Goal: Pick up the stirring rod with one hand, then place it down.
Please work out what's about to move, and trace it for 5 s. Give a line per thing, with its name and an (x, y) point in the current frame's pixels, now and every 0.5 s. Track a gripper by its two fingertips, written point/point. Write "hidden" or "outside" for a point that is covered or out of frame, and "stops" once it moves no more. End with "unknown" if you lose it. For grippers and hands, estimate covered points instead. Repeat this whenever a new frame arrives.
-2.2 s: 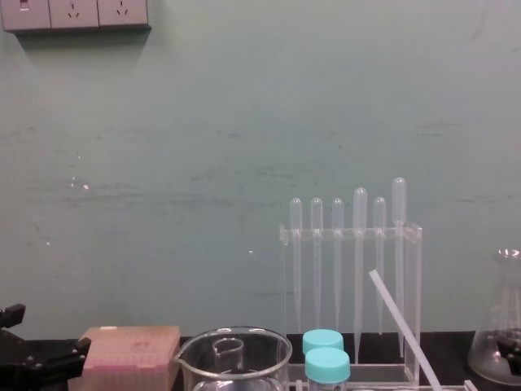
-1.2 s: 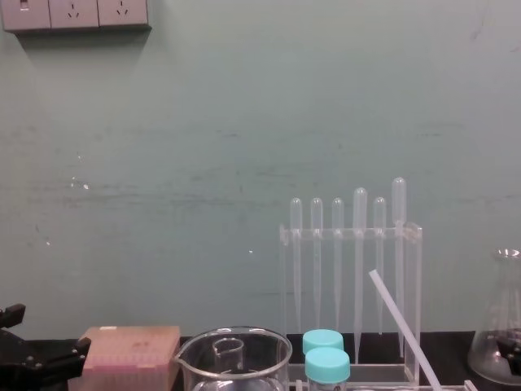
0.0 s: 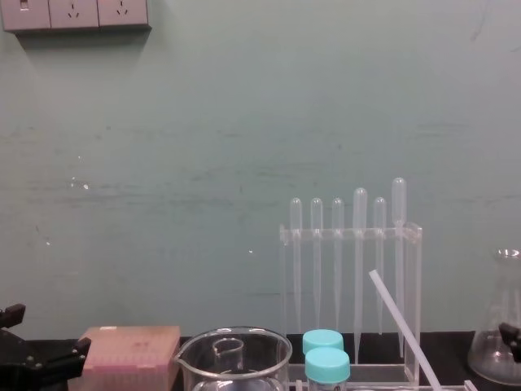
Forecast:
white stirring rod: (423, 363) (423, 363) (423, 363) (423, 363) (423, 363) (423, 363) (423, 363) (423, 363) (428, 362) (424, 344) (408, 281)
right black gripper: (504, 332)/(519, 285) (470, 304)/(519, 256) (418, 306)/(472, 257) (376, 319)/(426, 275) (365, 331)/(412, 297) (365, 332)/(410, 299) (370, 328)/(405, 301) (380, 321)/(397, 307) (389, 318)/(397, 311) (386, 297)/(394, 290) (374, 223)/(383, 216)

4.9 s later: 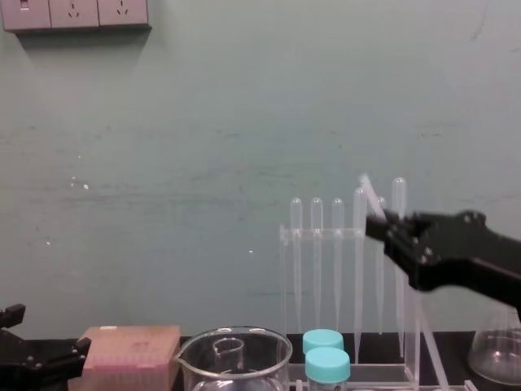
white stirring rod: (405, 284) (417, 267) (429, 250) (441, 232) stops
right black gripper: (370, 226)/(379, 220) (389, 207)/(399, 201) (407, 188)/(418, 182) (425, 169)/(437, 164) stops

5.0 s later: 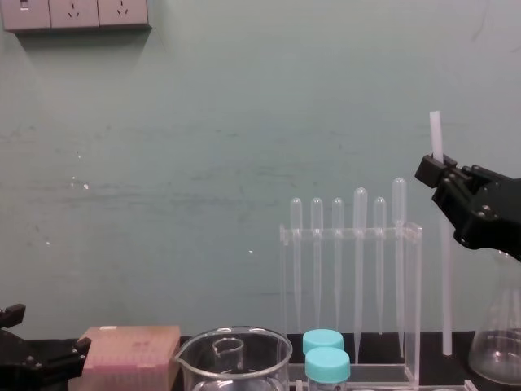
white stirring rod: (442, 234) (444, 257) (446, 271) (456, 282) (446, 298) (441, 327) (440, 343) (437, 346) (434, 346) (428, 355) (422, 367)
right black gripper: (424, 169)/(436, 165) (422, 188)/(436, 183) (423, 205)/(436, 200) (432, 216)/(445, 211) (422, 236)/(434, 231) (416, 269)/(427, 264) (412, 289)/(423, 283) (409, 292)/(422, 285) (406, 292)/(421, 284) (396, 296)/(427, 281) (385, 301)/(434, 277)

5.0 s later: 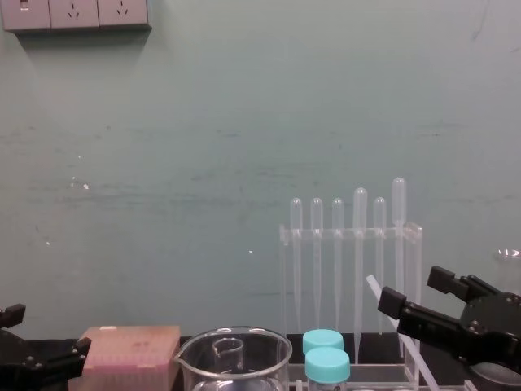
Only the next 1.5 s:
right black gripper: (385, 301)/(434, 277) (424, 246)/(483, 224) outside outside

